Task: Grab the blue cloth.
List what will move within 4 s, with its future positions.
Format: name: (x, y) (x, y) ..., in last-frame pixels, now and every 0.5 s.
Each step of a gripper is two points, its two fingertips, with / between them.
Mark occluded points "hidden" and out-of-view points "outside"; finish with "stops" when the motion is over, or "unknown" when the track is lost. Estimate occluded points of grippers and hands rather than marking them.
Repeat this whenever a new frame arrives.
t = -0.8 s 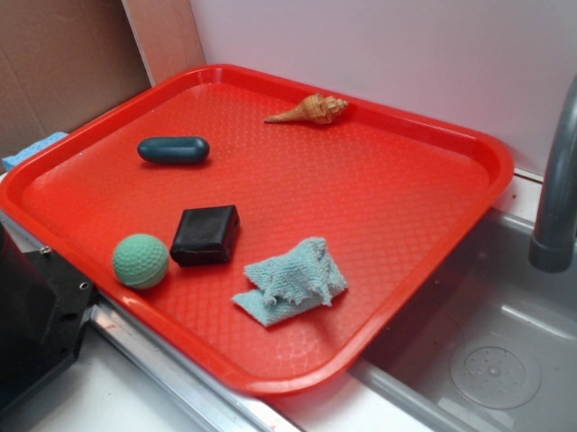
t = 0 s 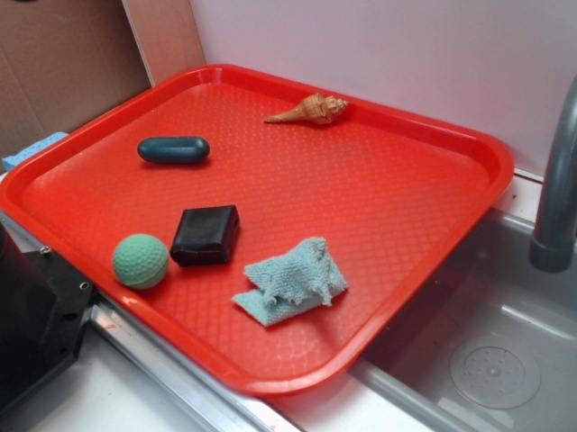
light blue cloth: (292, 282) (292, 282) (292, 282) (292, 282) (292, 285) (290, 288) (268, 263) (228, 183) (180, 70)
robot's right gripper: outside (35, 42)/(115, 30) (146, 127)/(241, 102) (234, 233)/(326, 213) (255, 291)/(343, 278) (270, 306)/(338, 294) (269, 294)/(307, 288) (243, 192)/(268, 190) (188, 67)/(209, 65)

